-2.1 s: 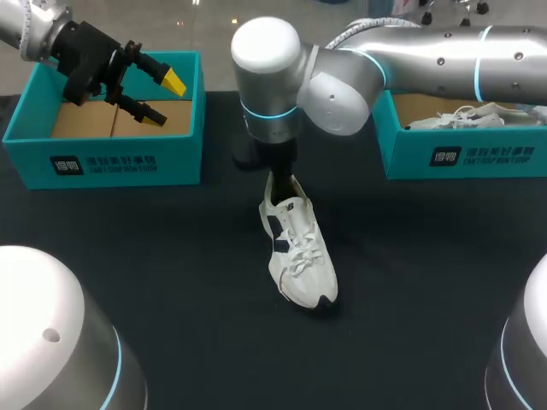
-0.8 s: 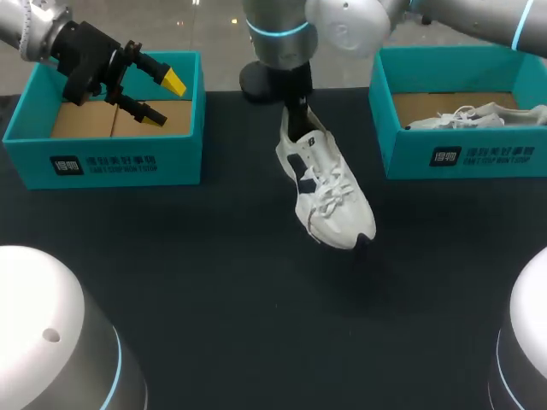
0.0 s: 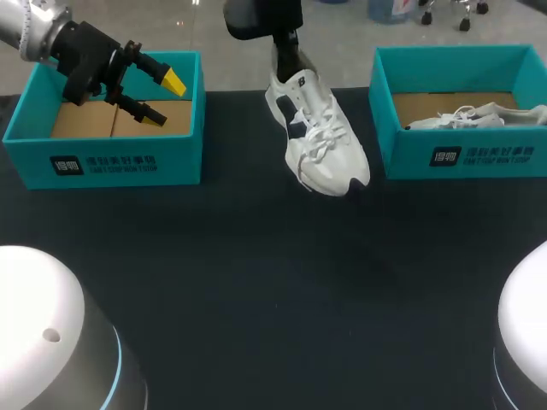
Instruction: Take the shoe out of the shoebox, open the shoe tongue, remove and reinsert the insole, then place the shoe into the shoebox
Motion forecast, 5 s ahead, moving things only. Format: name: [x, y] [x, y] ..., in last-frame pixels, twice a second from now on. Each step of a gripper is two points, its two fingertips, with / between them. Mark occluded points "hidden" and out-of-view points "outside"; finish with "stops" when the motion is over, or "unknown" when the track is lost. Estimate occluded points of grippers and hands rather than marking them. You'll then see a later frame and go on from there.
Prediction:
white sneaker: [317, 126] [338, 112] [404, 72] [443, 54] [464, 52] [487, 50] [514, 54] [517, 55] [502, 47] [486, 38] [473, 35]
right gripper: [288, 79]/[285, 71] [305, 65]/[303, 57] [374, 30]/[372, 23] [416, 15]/[414, 8] [440, 12]/[438, 6] [466, 11]/[465, 5] [499, 17]/[500, 10] [516, 23]/[518, 17] [525, 25]/[529, 21] [533, 26]/[539, 24] [538, 30]/[544, 29]

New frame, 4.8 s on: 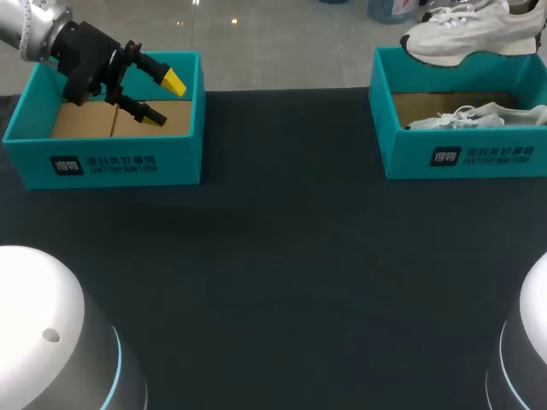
white sneaker: [477, 32] [468, 37] [466, 49] [463, 70] [460, 86] [462, 91] stops
left gripper: [184, 93]/[162, 126] [184, 93]/[162, 126] [184, 93]/[162, 126] [184, 93]/[162, 126] [184, 93]/[162, 126] [184, 93]/[162, 126] [184, 93]/[162, 126] [184, 93]/[162, 126] [184, 93]/[162, 126] [183, 88]/[161, 124] [183, 61]/[162, 109]
right gripper: [538, 27]/[545, 26] [535, 35]/[541, 35] [531, 50]/[538, 50] [526, 69]/[532, 69] [521, 85]/[527, 85] [509, 90]/[532, 91] [500, 90]/[538, 92] [499, 76]/[545, 78] [499, 88]/[545, 89] [499, 95]/[545, 94] [495, 108]/[543, 104]

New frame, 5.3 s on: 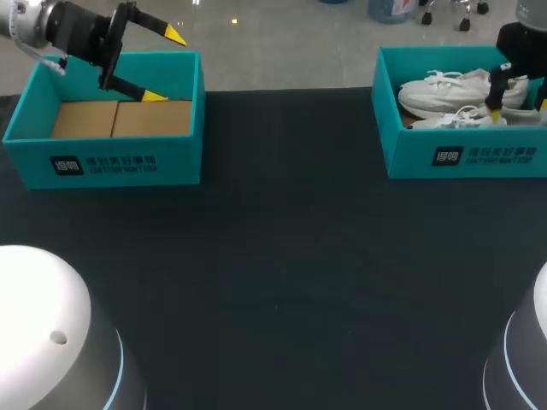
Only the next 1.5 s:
left gripper: [186, 45]/[168, 99] [184, 43]/[172, 98] [182, 34]/[177, 84] [181, 26]/[182, 70]
right gripper: [495, 122]/[541, 113] [497, 128]/[545, 126] stops

